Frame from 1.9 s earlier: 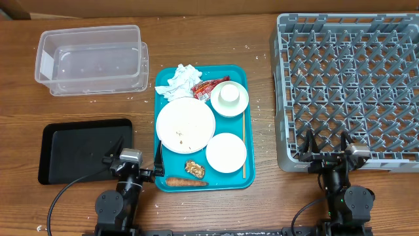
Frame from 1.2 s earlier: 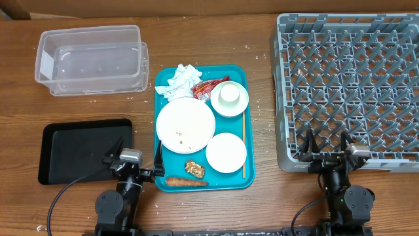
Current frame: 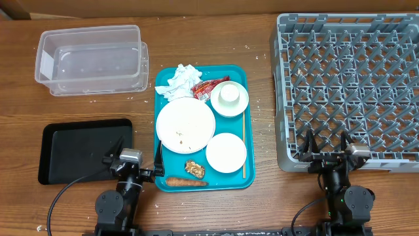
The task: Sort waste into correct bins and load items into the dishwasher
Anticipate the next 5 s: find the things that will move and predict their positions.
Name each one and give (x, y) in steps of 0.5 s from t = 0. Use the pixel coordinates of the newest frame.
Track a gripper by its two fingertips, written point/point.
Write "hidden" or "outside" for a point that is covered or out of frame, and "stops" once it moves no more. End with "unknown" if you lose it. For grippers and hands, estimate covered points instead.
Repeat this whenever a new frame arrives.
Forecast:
robot's left gripper: (124, 137)/(159, 141) (124, 137)/(159, 141) (145, 135)/(174, 146) (164, 140)/(184, 158) (161, 136)/(184, 152) (163, 133)/(192, 134) (196, 134)/(226, 143) (197, 138)/(229, 148) (195, 136)/(228, 146) (179, 135)/(203, 138) (195, 112)/(218, 113)

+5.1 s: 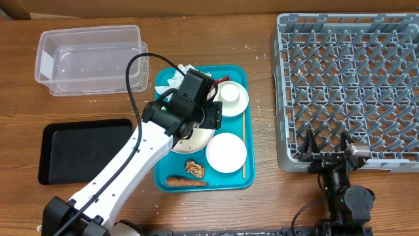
robot's left gripper: (196, 111)/(219, 112) (198, 113)/(219, 116) (203, 113)/(222, 117) (204, 115)/(223, 120) (199, 121)/(219, 126) (198, 123)/(217, 128) (176, 145)/(199, 148) (166, 164)/(192, 164) (173, 167)/(199, 168) (170, 175)/(195, 176) (177, 166)/(200, 168)

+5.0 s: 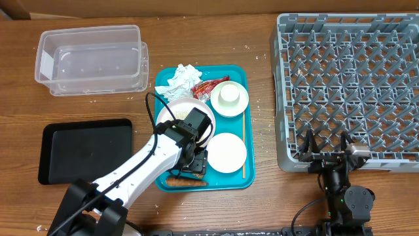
brown food scrap: (194, 168) (194, 170) (194, 170) (193, 171) (192, 172) (189, 154) (164, 102) (124, 56) (107, 91) (93, 129) (87, 152)
robot's left gripper: (177, 166)/(200, 168) (178, 167)/(199, 170) (185, 167)/(199, 169) (189, 170)/(195, 171) (189, 173)/(192, 173) (188, 154)/(190, 154) (161, 93)/(162, 93) (121, 54)/(124, 53) (109, 98)/(110, 97) (83, 134)/(84, 132) (88, 153)/(96, 140)

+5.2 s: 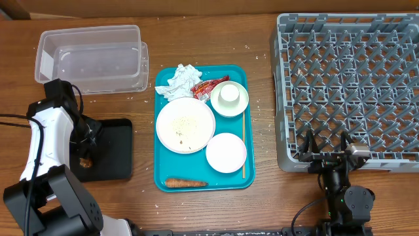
robot's left gripper: (88, 154)/(96, 140) (121, 148)/(130, 136) (162, 129)/(175, 123) (186, 111)/(206, 112) (200, 101)/(222, 105) (207, 118)/(227, 121) (207, 122)/(226, 123) (206, 122)/(225, 125) (208, 113)/(226, 117) (207, 98)/(226, 101) (195, 80)/(214, 82)

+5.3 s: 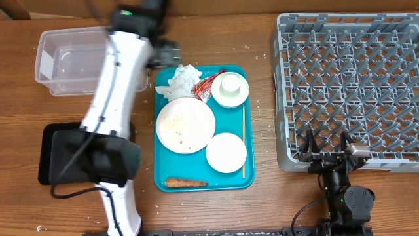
small pinkish-white bowl: (226, 153) (226, 153) (226, 153) (226, 153) (226, 153) (226, 153) (225, 153) hidden (230, 157) (227, 125) (335, 29)
robot's left gripper: (130, 72)/(164, 64) (89, 81)/(120, 65) stops
robot's right gripper: (308, 131)/(342, 132) (309, 128)/(343, 126) (298, 153)/(314, 129) (287, 123)/(307, 110) (212, 150)/(239, 136) (205, 173)/(230, 156) (214, 175)/(234, 160) (214, 174)/(223, 167) (215, 170)/(216, 169) (213, 128)/(213, 128) (333, 23)/(333, 23)

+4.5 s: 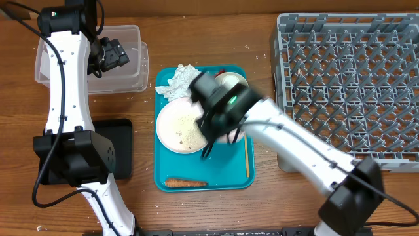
small pinkish-white bowl: (227, 125) (335, 29) (363, 18) (358, 24) (361, 28) (367, 36) (370, 53) (371, 59) (371, 59) (369, 57) (368, 56)
robot's right gripper: (213, 128)/(213, 128) (333, 23)/(333, 23) (365, 16)/(365, 16) (360, 20)/(360, 20) (367, 22)/(367, 22) (388, 27)/(388, 28) (418, 31)/outside (384, 41)/(384, 41) (384, 48)/(384, 48) (382, 52)/(382, 52) (381, 51)/(381, 51)

